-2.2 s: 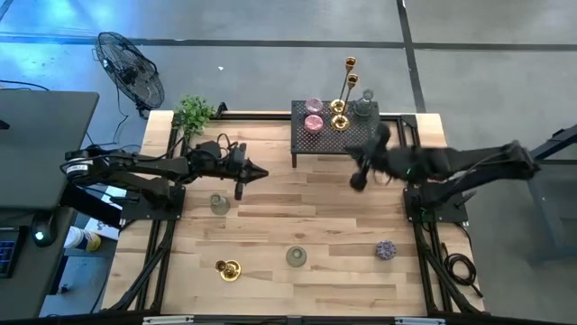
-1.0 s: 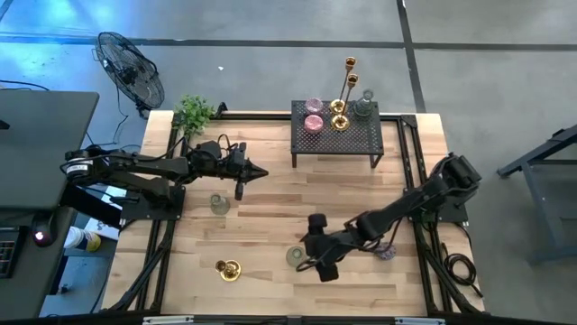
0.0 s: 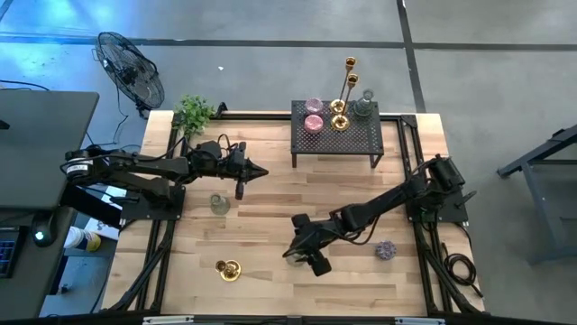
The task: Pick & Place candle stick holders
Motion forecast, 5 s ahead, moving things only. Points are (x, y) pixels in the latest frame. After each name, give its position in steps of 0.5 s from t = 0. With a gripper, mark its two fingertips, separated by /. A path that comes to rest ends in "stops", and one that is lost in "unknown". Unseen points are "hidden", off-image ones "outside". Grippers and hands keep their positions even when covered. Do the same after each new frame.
clear glass candle holder: (296, 256) (317, 236) (353, 181) (370, 139) (368, 123) (366, 113) stops
robot's right gripper: (296, 261)/(291, 249) (304, 251)/(301, 240) (358, 177)/(362, 167) (364, 127)/(370, 119) (363, 115)/(370, 109) stops

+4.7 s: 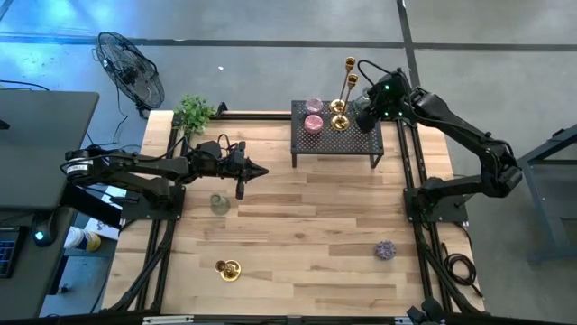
short gold candlestick: (228, 269) (228, 269) (228, 269) (228, 269) (228, 269) (228, 269) (228, 269) (229, 268) (256, 242) (278, 219) (280, 210)
robot's left gripper: (268, 171)/(268, 171) (268, 171)/(268, 172) (268, 172)/(268, 172) (275, 194)/(275, 194) (237, 234)/(237, 235) (216, 263)/(216, 263) (224, 262)/(224, 274) (233, 265)/(233, 271) (268, 253)/(268, 254) (290, 211)/(290, 211) (290, 203)/(290, 204)
robot's right gripper: (361, 112)/(369, 106) (361, 112)/(371, 105) (368, 112)/(377, 103) (362, 149)/(363, 148) (356, 165)/(356, 165) (356, 166)/(356, 166) (356, 165)/(356, 165) (356, 165)/(356, 165) (349, 184)/(349, 184) (332, 200)/(333, 196) (293, 210)/(295, 194)

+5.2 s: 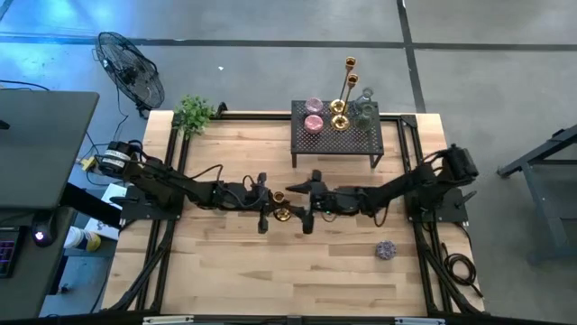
short gold candlestick: (281, 207) (280, 208) (280, 211) (298, 191) (315, 172) (324, 156) (333, 141) (340, 128) stops
robot's left gripper: (290, 204)/(290, 204) (289, 204)/(289, 204) (289, 204)/(289, 208) (278, 197)/(278, 211) (269, 176)/(270, 186) stops
robot's right gripper: (283, 206)/(286, 190) (275, 207)/(276, 194) (275, 206)/(276, 199) (280, 201)/(281, 194) (317, 151)/(321, 145) (333, 120)/(338, 116) (338, 114)/(344, 110) (339, 114)/(344, 110) (340, 113)/(345, 110) (341, 112)/(348, 108) (341, 112)/(354, 104)

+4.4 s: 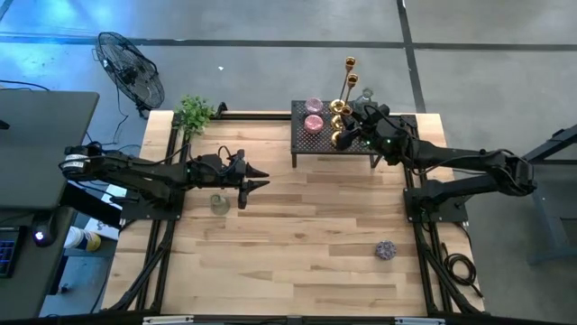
clear glass candle holder: (219, 204) (219, 204) (219, 204) (219, 204) (219, 204) (219, 204) (219, 204) (219, 204) (248, 204) (290, 202) (292, 203)
robot's left gripper: (269, 176)/(269, 182) (269, 178)/(269, 184) (268, 175)/(269, 181) (268, 175)/(269, 181) (245, 194)/(245, 195) (213, 193)/(219, 203) (208, 188)/(219, 203) (211, 193)/(218, 203) (239, 195)/(243, 203) (291, 205)/(291, 215) (297, 192)/(298, 203)
robot's right gripper: (341, 113)/(347, 109) (339, 113)/(352, 105) (351, 108)/(364, 99) (349, 149)/(352, 143) (351, 180)/(352, 179) (353, 185)/(353, 185) stops

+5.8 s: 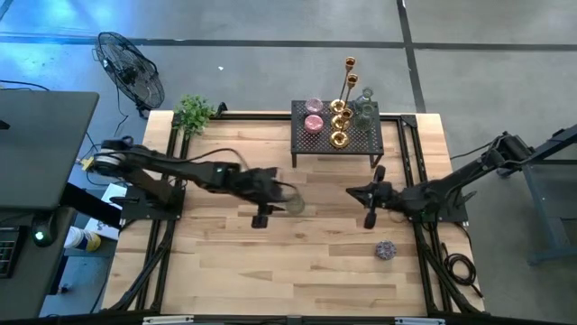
clear glass candle holder: (296, 204) (296, 204) (296, 204) (296, 204) (311, 200) (350, 178) (370, 147) (369, 137) stops
robot's left gripper: (285, 202)/(284, 209) (268, 190)/(268, 191) stops
robot's right gripper: (346, 190)/(346, 190) (322, 208)/(325, 202) (294, 209)/(300, 196) (287, 204)/(293, 193) (296, 202)/(300, 195) (345, 177)/(350, 171) (363, 140)/(369, 136) (365, 129)/(371, 125) (361, 129)/(367, 126) (361, 129)/(371, 123) (364, 118)/(376, 110)

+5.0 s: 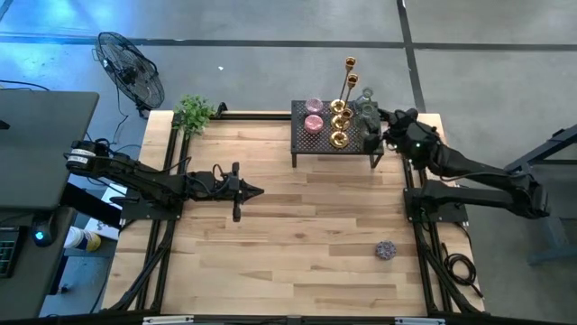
robot's right gripper: (364, 118)/(377, 111) (358, 160)/(358, 159) (370, 221)/(370, 221) (388, 247)/(396, 240) (381, 254)/(396, 241) (380, 257)/(393, 243) (378, 259)/(390, 245) (371, 260)/(381, 247) (328, 230)/(335, 216) (302, 206)/(307, 192) (298, 206)/(303, 189)

